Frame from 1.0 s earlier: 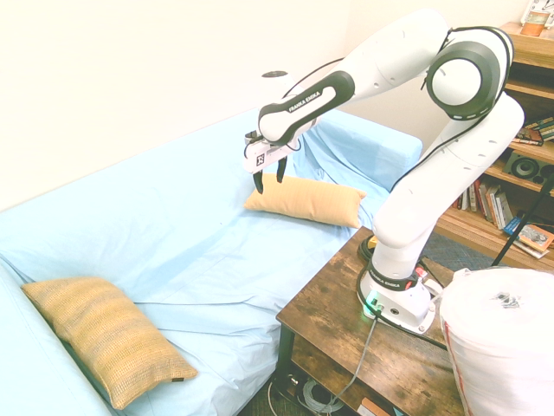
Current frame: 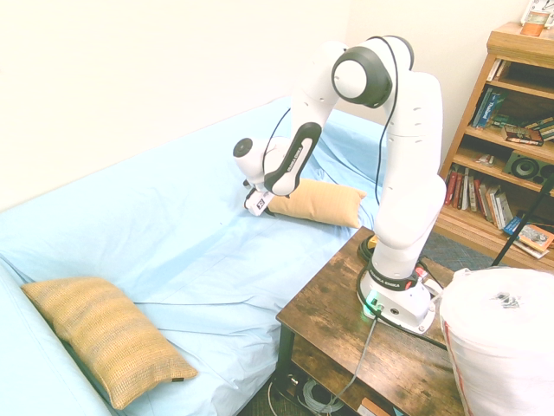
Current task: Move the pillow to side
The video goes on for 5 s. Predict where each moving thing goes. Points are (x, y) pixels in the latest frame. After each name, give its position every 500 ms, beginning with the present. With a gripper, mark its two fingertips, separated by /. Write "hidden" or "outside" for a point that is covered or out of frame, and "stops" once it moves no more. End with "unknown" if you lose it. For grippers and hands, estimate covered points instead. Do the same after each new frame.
small plain yellow pillow: (306, 200) (306, 200) (307, 199) (307, 196) (307, 196) (308, 197) (313, 192) (320, 183) (328, 174) (336, 165) (342, 166)
robot gripper: (274, 215)/(287, 198) (286, 225)/(291, 202) (295, 220)/(299, 198) (304, 215)/(307, 194) (305, 205)/(306, 200) (306, 204)/(307, 200) (310, 195)/(312, 192) (317, 183)/(319, 180) (324, 170)/(326, 168) (330, 158)/(333, 156) (336, 157)/(338, 156)

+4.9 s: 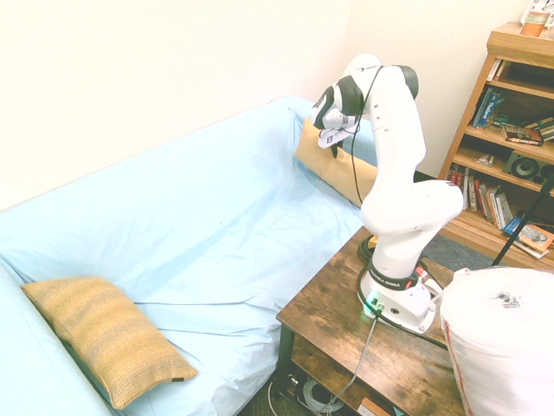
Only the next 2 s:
robot gripper: (335, 158)/(338, 156) (338, 156)/(341, 154) (344, 153)/(353, 148) (326, 155)/(340, 149) (292, 159)/(308, 154)

